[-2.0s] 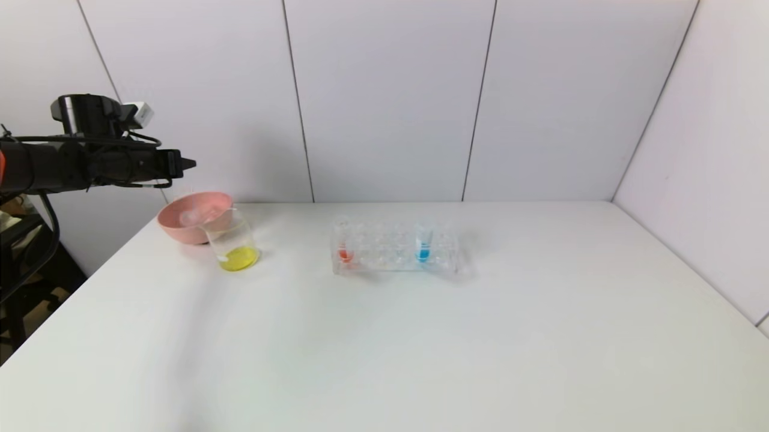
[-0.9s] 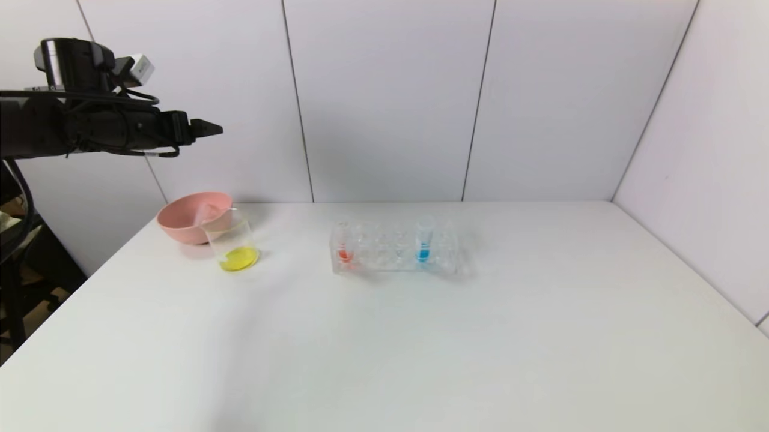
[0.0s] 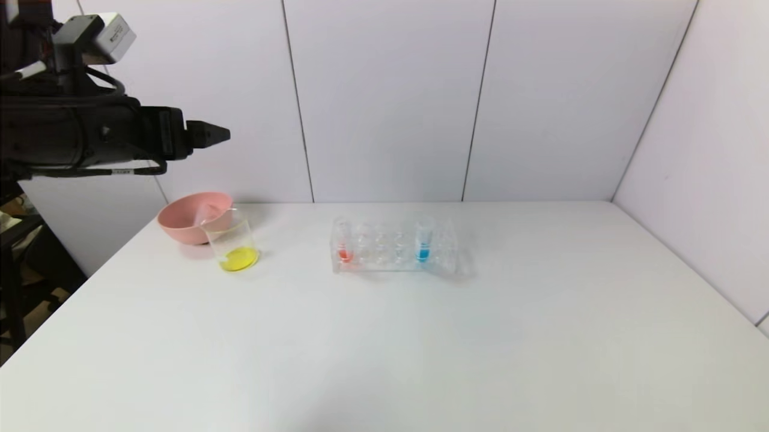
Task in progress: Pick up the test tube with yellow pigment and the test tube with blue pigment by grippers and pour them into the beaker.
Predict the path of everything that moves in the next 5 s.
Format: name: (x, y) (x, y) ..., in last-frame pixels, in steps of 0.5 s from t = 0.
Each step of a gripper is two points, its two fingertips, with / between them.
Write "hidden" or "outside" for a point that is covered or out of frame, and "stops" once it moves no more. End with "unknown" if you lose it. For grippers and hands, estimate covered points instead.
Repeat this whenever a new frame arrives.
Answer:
robot's left gripper: (152, 117)/(219, 116) (148, 177)/(227, 187) (185, 188)/(270, 188) (264, 198)/(343, 197) (308, 217)/(380, 220) (345, 219)/(412, 221) (368, 225)/(430, 227) (384, 227)/(442, 231) (390, 225)/(446, 230) stops

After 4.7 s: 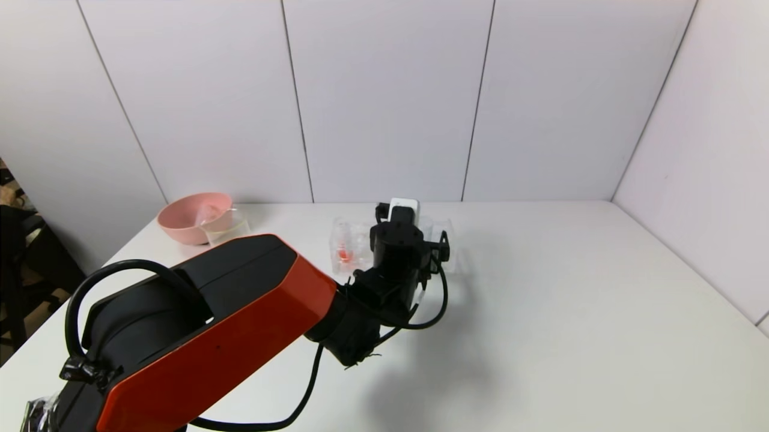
test tube with blue pigment: (424, 242) (424, 242) hidden hidden hidden hidden hidden (336, 179) (293, 174) (211, 164) (153, 159)
robot's left gripper: (391, 224)/(443, 229) (396, 224)/(441, 228) (414, 224)/(426, 225) (413, 222)/(425, 224) (414, 208)/(427, 209) (420, 192)/(433, 193) (418, 180)/(431, 181) (371, 158)/(385, 159) (282, 150)/(297, 150) (191, 136)/(206, 133) (128, 137)/(143, 135)

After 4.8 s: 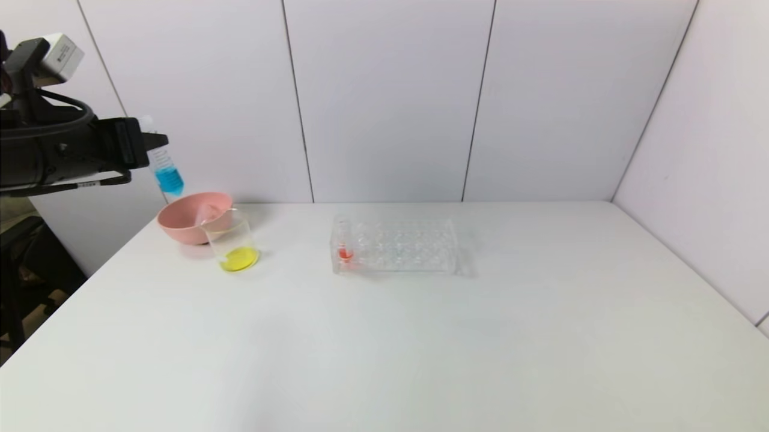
test tube with blue pigment: (161, 157) (141, 162) (133, 164) (142, 164) (152, 164) (148, 174) (154, 194) (149, 206) (152, 209) (157, 212) (160, 214)
robot's left gripper: (143, 133)/(158, 131) (122, 141)/(136, 139) (97, 143)/(111, 142) (122, 152)/(135, 152) (152, 138)/(162, 142) (147, 155)/(153, 163) (156, 180)/(159, 190) (154, 190)/(156, 200) (159, 194)/(159, 205) (162, 199)/(162, 210) (166, 200)/(165, 211)

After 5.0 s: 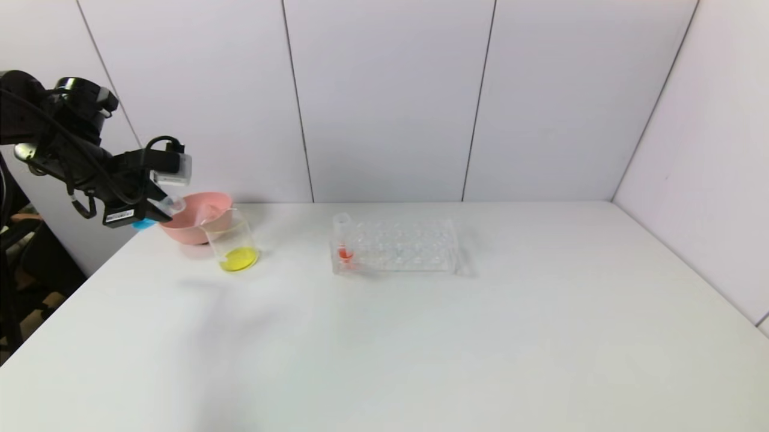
test tube with blue pigment: (160, 214) (166, 214) (171, 213) (175, 212) (178, 212) (180, 211) (182, 210) (183, 208) (185, 205) stops
robot's left gripper: (166, 200)/(165, 211) (172, 198)/(172, 209) (178, 198)/(178, 209) (182, 197)/(182, 207) (184, 197)/(184, 208) (186, 197)/(185, 208) (187, 197)/(186, 208) (186, 194)/(185, 205) (184, 191)/(183, 202) stops

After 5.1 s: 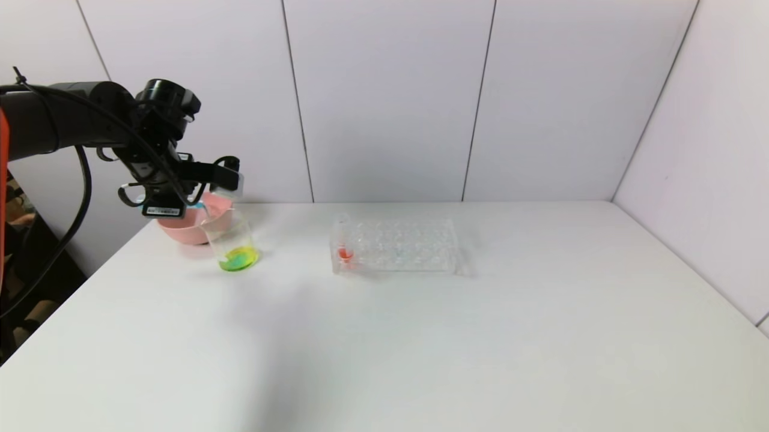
test tube with blue pigment: (189, 202) (189, 201) (190, 201) (190, 200) (191, 200) (190, 200) (185, 194) (181, 168) (189, 151) (194, 180) (199, 210)
robot's left gripper: (182, 189)/(180, 200) (181, 188)/(179, 199) (181, 188)/(179, 199) (181, 187)/(179, 199) (181, 187)/(179, 198) (182, 187)/(180, 198) (195, 183)/(197, 194) (176, 147)/(184, 153) (180, 129)/(189, 131) (188, 171)/(196, 172) (186, 175)/(197, 177)

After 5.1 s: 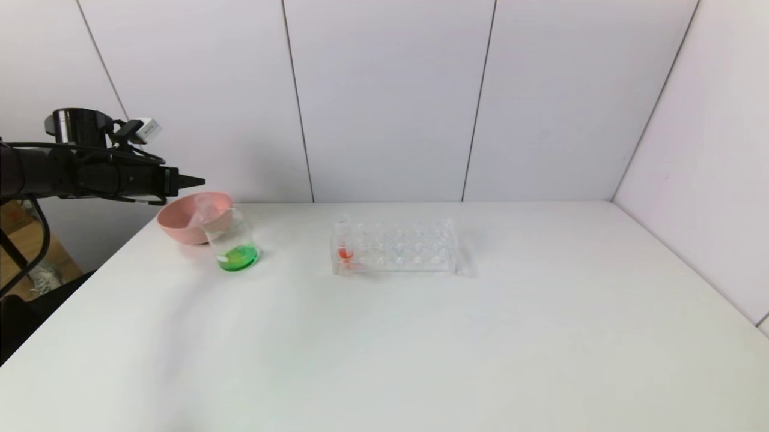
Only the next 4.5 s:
robot's left gripper: (184, 175)/(198, 176) (172, 167)/(206, 169) (153, 136)/(192, 136) (103, 49)/(152, 35) outside outside outside outside outside outside

